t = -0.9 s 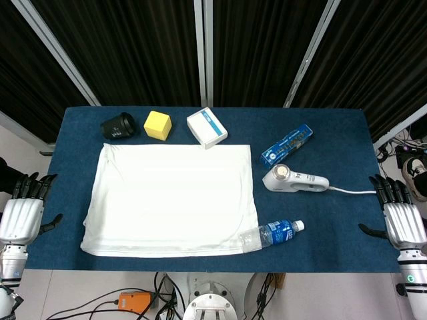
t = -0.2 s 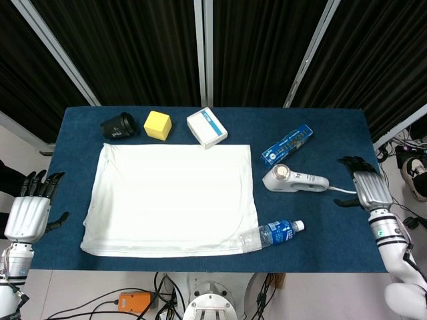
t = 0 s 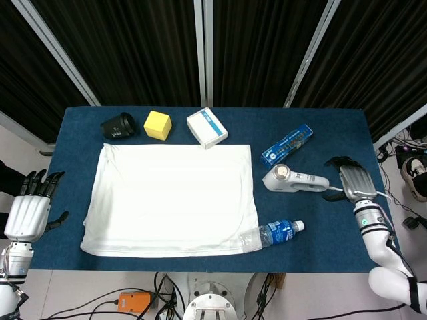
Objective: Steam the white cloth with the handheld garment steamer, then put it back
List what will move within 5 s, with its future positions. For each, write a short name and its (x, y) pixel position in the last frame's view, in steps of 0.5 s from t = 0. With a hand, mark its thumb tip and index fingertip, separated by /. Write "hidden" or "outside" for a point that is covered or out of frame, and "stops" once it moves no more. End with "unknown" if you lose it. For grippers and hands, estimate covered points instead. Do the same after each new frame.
white handheld garment steamer: (294, 180) (294, 180) (294, 180) (295, 181) (295, 182) (296, 185) (290, 182) (281, 180) (259, 185) (238, 189) (230, 191)
left robot hand: (67, 213)/(64, 172) (69, 212)/(67, 171) (70, 211)/(68, 172) (71, 212)/(69, 174) (72, 214)/(70, 175) (75, 214)/(73, 175) (84, 210)/(84, 172) (108, 202)/(117, 172) (139, 210)/(153, 185) (150, 215)/(158, 192) (151, 214)/(160, 195)
right robot hand: (322, 195)/(325, 165) (308, 193)/(309, 169) (300, 192)/(303, 171) (296, 194)/(300, 172) (295, 199)/(300, 176) (294, 200)/(298, 178) (289, 191)/(293, 174) (281, 187)/(281, 173) (260, 191)/(258, 176) (240, 195)/(238, 180) (230, 196)/(229, 182)

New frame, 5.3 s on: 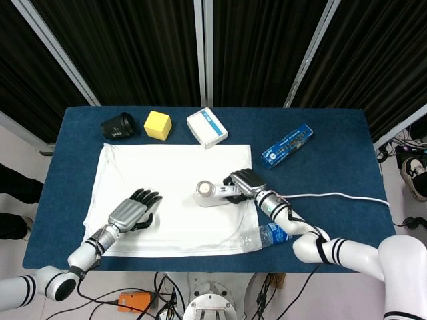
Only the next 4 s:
white handheld garment steamer: (225, 192) (235, 179) (216, 195) (240, 182) (240, 181) (226, 191) (245, 187) (280, 184) (295, 186)
left robot hand: (151, 214)/(161, 197) (152, 215)/(162, 197) (152, 215)/(163, 198) (153, 215)/(163, 198) (154, 215)/(164, 199) (154, 215)/(164, 198) (153, 213)/(163, 196) (141, 203)/(150, 185) (127, 196)/(135, 176)
right robot hand: (225, 197)/(223, 183) (235, 184)/(234, 169) (218, 199)/(215, 183) (240, 187)/(239, 173) (240, 186)/(240, 171) (227, 196)/(225, 181) (246, 193)/(245, 179) (281, 191)/(282, 176) (298, 197)/(298, 178)

